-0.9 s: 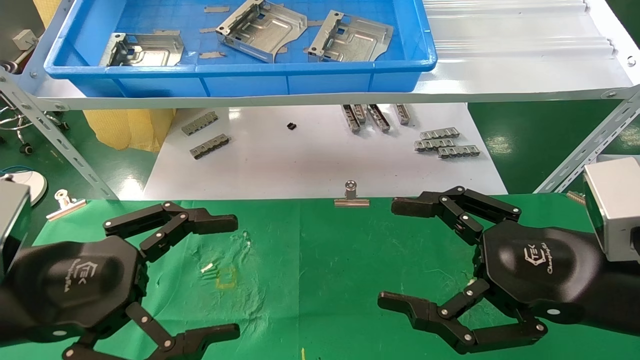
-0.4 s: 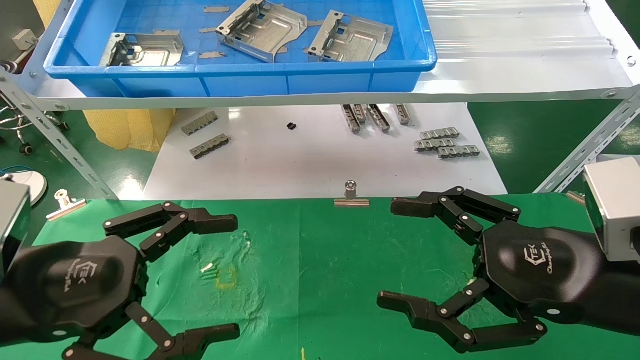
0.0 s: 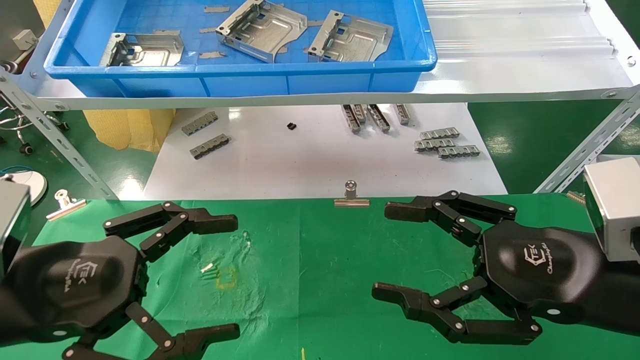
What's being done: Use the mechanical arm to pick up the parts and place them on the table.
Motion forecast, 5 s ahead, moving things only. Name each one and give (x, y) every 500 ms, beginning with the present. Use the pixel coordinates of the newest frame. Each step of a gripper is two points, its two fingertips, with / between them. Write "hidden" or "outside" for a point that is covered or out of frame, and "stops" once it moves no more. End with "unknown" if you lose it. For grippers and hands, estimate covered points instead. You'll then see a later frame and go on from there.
stamped metal bracket plate: (262, 29) (262, 29) (262, 29) (262, 29) (262, 29) (261, 28) (258, 26) (257, 8) (297, 31) (268, 183) (230, 264)
robot's left gripper: (235, 320)/(234, 232) (235, 320)/(234, 232) (253, 206)/(241, 136) (272, 8)/outside (271, 14)/outside (266, 32)/(236, 13) (254, 24)/(235, 12) outside (282, 7)/(278, 0) (257, 172)/(257, 164) (227, 239)/(228, 232)
robot's right gripper: (412, 282)/(416, 218) (405, 266)/(408, 228) (402, 251)/(403, 240) (402, 247)/(402, 244) (402, 247)/(402, 244) (402, 251)/(403, 240) (405, 266)/(407, 228) (412, 282)/(416, 218) (416, 287)/(420, 215) stops

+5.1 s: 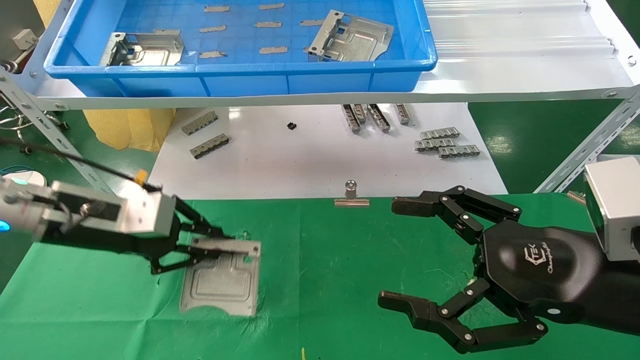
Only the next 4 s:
robot's left gripper: (225, 251)/(226, 244) (229, 258)/(230, 251) (238, 250)/(238, 233) (238, 237)/(233, 206) (241, 241)/(234, 198) (245, 240)/(235, 191) (242, 250)/(233, 193) (238, 288)/(233, 213) (235, 331)/(235, 238)

